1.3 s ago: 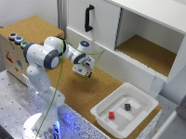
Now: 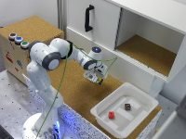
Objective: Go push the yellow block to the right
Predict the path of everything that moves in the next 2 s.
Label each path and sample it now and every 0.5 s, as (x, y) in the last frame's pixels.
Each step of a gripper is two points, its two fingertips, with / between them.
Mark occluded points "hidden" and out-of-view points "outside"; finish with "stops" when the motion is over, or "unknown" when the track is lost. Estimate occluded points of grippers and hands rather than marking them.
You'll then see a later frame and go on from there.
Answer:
gripper: (96, 76)/(96, 76) (99, 74)/(99, 74) (100, 68)/(97, 67) (102, 68)/(93, 65) (102, 68)/(93, 64)

